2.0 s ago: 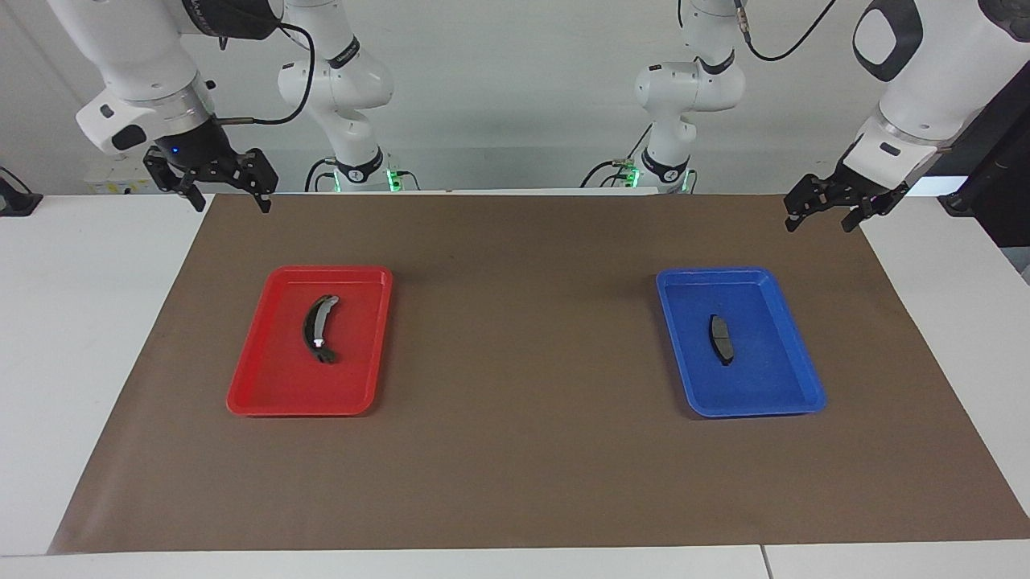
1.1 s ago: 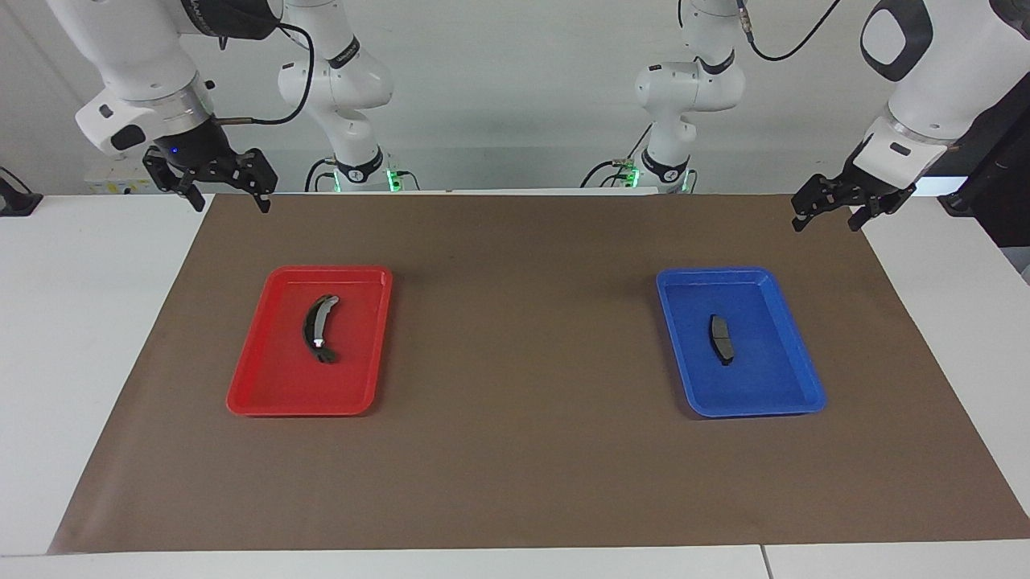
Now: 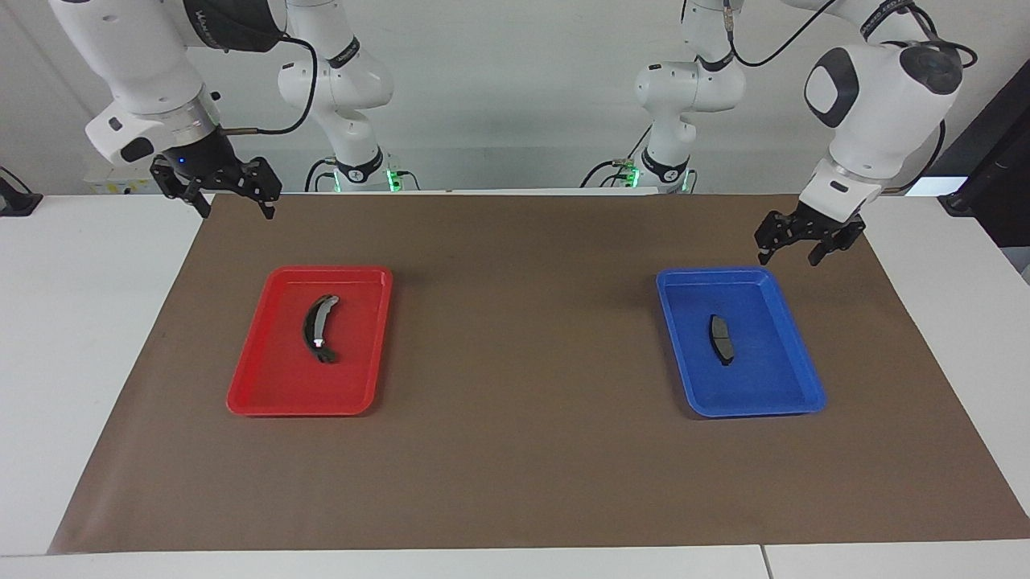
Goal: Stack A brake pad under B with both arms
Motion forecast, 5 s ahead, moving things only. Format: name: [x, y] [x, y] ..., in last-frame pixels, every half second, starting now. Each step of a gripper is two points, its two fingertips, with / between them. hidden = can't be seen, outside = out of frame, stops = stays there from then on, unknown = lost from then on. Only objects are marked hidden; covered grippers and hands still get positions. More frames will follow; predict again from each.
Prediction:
small dark brake pad: [721, 338] [721, 338] [721, 338] [721, 338] [721, 338] [711, 331] [647, 317] [576, 315] [542, 323] [538, 331] [538, 331]
robot's left gripper: [769, 259]/[815, 259] [730, 301]/[772, 300] [716, 333]/[757, 331] [710, 342]/[744, 340] [715, 344]/[733, 343] [713, 333]/[732, 333] [642, 317]/[662, 319] [559, 309]/[578, 312] [528, 325]/[546, 325] [525, 331]/[552, 330] [569, 322]/[614, 317]
robot's right gripper: [207, 213]/[267, 214] [249, 266]/[300, 266] [275, 314]/[322, 313] [287, 328]/[332, 325] [293, 333]/[336, 330] [295, 333]/[336, 330] [305, 335]/[328, 333] [306, 333]/[326, 331] [295, 324]/[317, 321] [299, 324]/[321, 321] [321, 322]/[343, 319]

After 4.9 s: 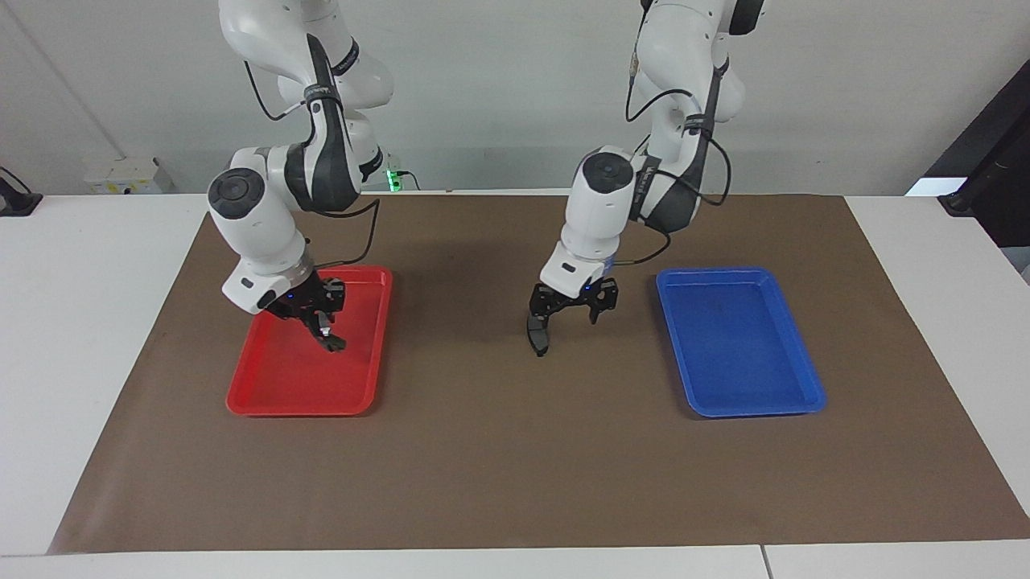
curved brake shoe: [322, 318] [431, 307] [507, 309] [525, 322] [529, 325] stops
robot's left gripper: [550, 325]/[594, 320] [680, 287]/[729, 287] [747, 252]/[797, 253] [772, 244]/[820, 243] [769, 224]/[818, 225] [781, 207]/[833, 208] stops
robot's right gripper: [310, 323]/[331, 320] [415, 314]/[435, 310] [502, 317]/[522, 314] [509, 330]/[528, 327] [511, 330]/[530, 328] [514, 330]/[533, 327] [516, 331]/[535, 329] [513, 334]/[532, 331] [513, 334]/[532, 331] [506, 332]/[545, 327] [453, 327]/[500, 328]

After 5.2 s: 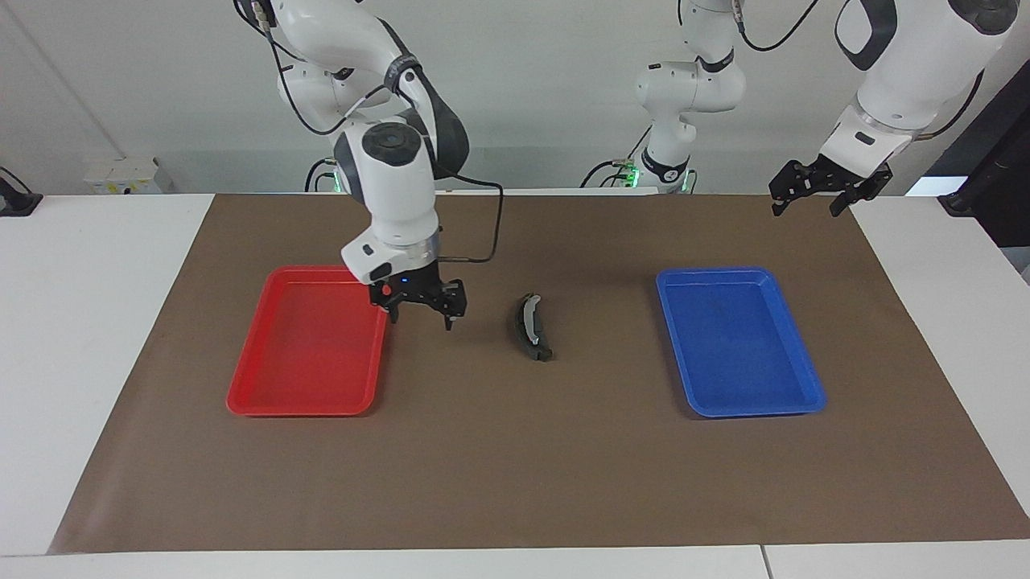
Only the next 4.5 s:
robot's right gripper: [394, 321]/[444, 328] [260, 281]/[315, 293] [218, 203]/[273, 214] [212, 201]/[268, 210] [212, 201]/[267, 210] [213, 203]/[271, 208] stops

